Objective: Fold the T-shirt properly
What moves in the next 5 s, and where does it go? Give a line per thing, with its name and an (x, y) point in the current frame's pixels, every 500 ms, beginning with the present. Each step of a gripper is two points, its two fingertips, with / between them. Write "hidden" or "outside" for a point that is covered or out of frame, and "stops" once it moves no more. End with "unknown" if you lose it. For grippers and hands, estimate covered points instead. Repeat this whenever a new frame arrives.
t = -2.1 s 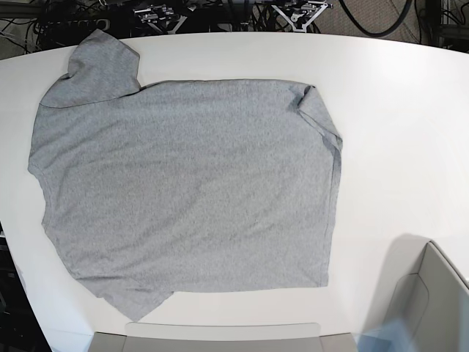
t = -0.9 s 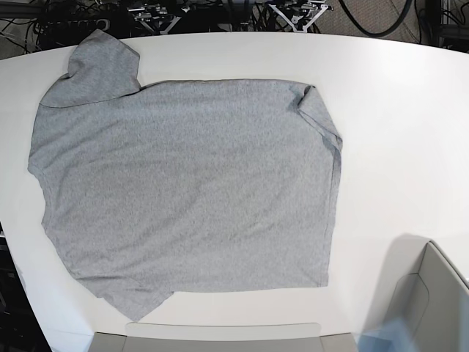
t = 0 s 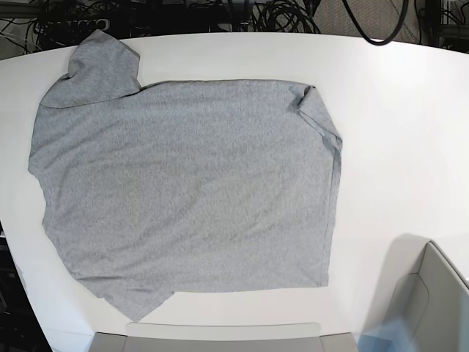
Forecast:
robot's left gripper: (308, 4)/(308, 4) (324, 14)/(320, 14) (332, 21)/(316, 21) (332, 22)/(316, 21) (333, 22)/(317, 21) (332, 22)/(317, 21) (332, 21)/(316, 21) (318, 59)/(297, 58) (305, 79)/(287, 78) (310, 92)/(292, 91) (308, 99)/(291, 98)
robot's right gripper: outside (141, 7)/(140, 7) (92, 20)/(80, 18) (56, 42)/(46, 38) (74, 57)/(64, 52) (73, 62)/(64, 56) (111, 69)/(103, 64) (111, 67)/(103, 62) (102, 68)/(94, 63) stops

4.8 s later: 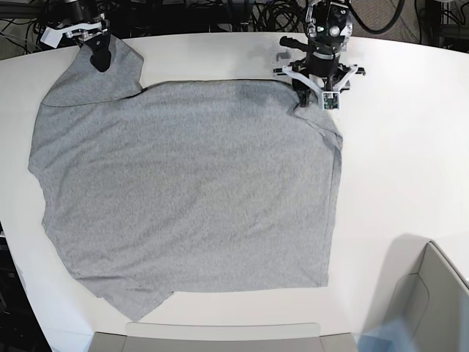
grey T-shirt: (182, 180) (182, 182) (192, 172) (204, 159) (205, 165) (205, 177) (205, 189) (204, 196) (205, 201) stops
robot's left gripper: (309, 98)/(291, 96) (301, 99)/(300, 99) (318, 71)/(316, 71) (330, 67)/(328, 67) (329, 88)/(327, 88) (321, 117)/(319, 118) (323, 152)/(321, 153) (326, 165)/(325, 165) (325, 185)/(323, 186) (330, 189)/(322, 192) (344, 178)/(328, 184)
robot's right gripper: (102, 68)/(94, 64) (101, 67)/(96, 64) (103, 56)/(102, 56) (93, 61)/(93, 61) (91, 75)/(91, 75) (83, 133)/(83, 133) (87, 167)/(87, 167) (80, 185)/(80, 185) (89, 206)/(88, 206) (97, 218)/(88, 218) (91, 219)/(76, 219)

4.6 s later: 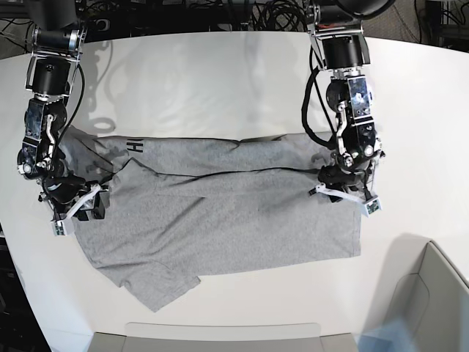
grey T-shirt: (205, 204) (206, 204) (206, 203) (207, 203) (215, 179) (221, 141) (224, 131) (223, 131) (223, 131) (224, 130) (223, 125)
robot's left gripper: (336, 191)/(321, 196) (339, 168)/(323, 173) (329, 158)/(319, 160) (339, 132)/(331, 133) (340, 95)/(338, 95) (348, 50)/(347, 50) (351, 41)/(349, 41) (352, 67)/(350, 67) (339, 108)/(337, 108) (340, 113)/(338, 114) (340, 113)/(338, 113)
robot's right gripper: (99, 217)/(85, 217) (95, 207)/(80, 208) (99, 164)/(92, 164) (88, 156)/(81, 157) (97, 119)/(90, 120) (93, 84)/(86, 85) (97, 79)/(90, 81) (78, 132)/(67, 135) (96, 199)/(83, 203) (113, 161)/(100, 166) (100, 169)/(86, 176)

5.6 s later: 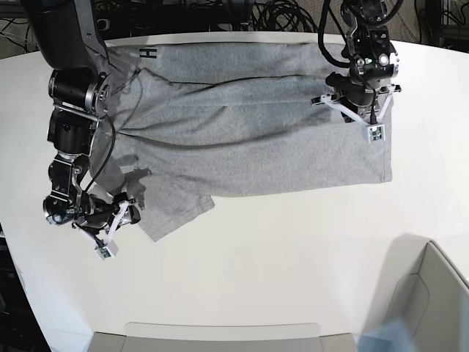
grey T-shirt: (223, 122) (223, 122) (223, 122) (223, 122) (223, 122) (223, 124) (223, 125) (222, 124) (220, 116) (218, 105) (218, 94)
robot's left gripper: (339, 112)/(337, 113) (339, 118)/(338, 118) (347, 142)/(338, 143) (384, 178)/(367, 176) (374, 165)/(360, 160) (361, 168)/(358, 168) (364, 166)/(363, 165) (377, 169)/(376, 169) (382, 150)/(381, 150) (384, 129)/(383, 129) (379, 100)/(378, 99)
robot's right gripper: (131, 220)/(114, 225) (149, 218)/(133, 219) (166, 214)/(150, 216) (161, 213)/(145, 217) (161, 213)/(145, 217) (153, 212)/(151, 213) (137, 218)/(136, 218) (120, 229)/(119, 229) (101, 206)/(100, 206) (82, 178)/(81, 178) (81, 139)/(80, 140)

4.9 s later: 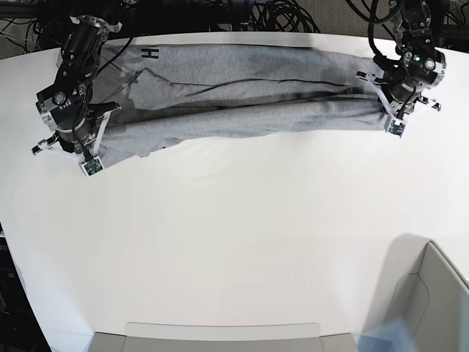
grey T-shirt: (218, 95) (219, 92) (219, 92) (219, 92) (219, 92) (219, 92) (221, 96) (221, 103) (234, 106) (256, 103) (260, 100)
robot's left gripper: (380, 103)/(379, 102) (378, 90)/(377, 90) (388, 95)/(372, 87) (414, 96)/(395, 92) (418, 93)/(400, 88) (402, 98)/(383, 92) (377, 93)/(360, 86) (360, 101)/(358, 100) (388, 101)/(387, 101) (422, 93)/(421, 93) (431, 106)/(430, 106)
robot's right gripper: (81, 145)/(80, 145) (93, 100)/(92, 100) (98, 95)/(84, 102) (100, 96)/(85, 104) (99, 99)/(84, 106) (100, 99)/(84, 106) (101, 101)/(86, 108) (101, 104)/(86, 112) (102, 105)/(87, 112) (101, 105)/(86, 112) (105, 108)/(89, 115)

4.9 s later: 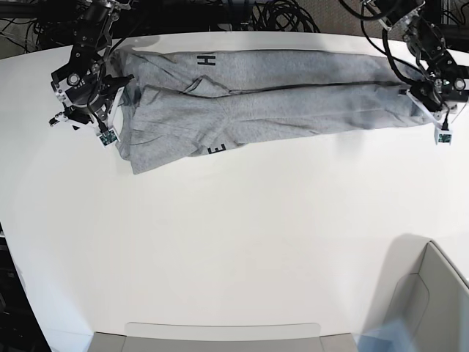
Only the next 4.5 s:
grey T-shirt: (262, 100) (254, 100) (248, 101) (238, 102) (232, 103) stops
robot's left gripper: (431, 98)/(430, 97) (377, 103)/(376, 102) (336, 104)/(335, 103) (284, 113)/(283, 112) (267, 108)/(266, 107) (245, 116)/(232, 103) (281, 135)/(276, 132) (307, 125)/(296, 122) (269, 131)/(261, 133) (301, 128)/(293, 132)
robot's right gripper: (105, 109)/(90, 116) (105, 109)/(90, 116) (106, 112)/(90, 119) (113, 114)/(98, 122) (116, 116)/(100, 124) (115, 118)/(100, 126) (122, 118)/(107, 127) (115, 121)/(101, 129) (114, 125)/(100, 134) (115, 125)/(100, 133)

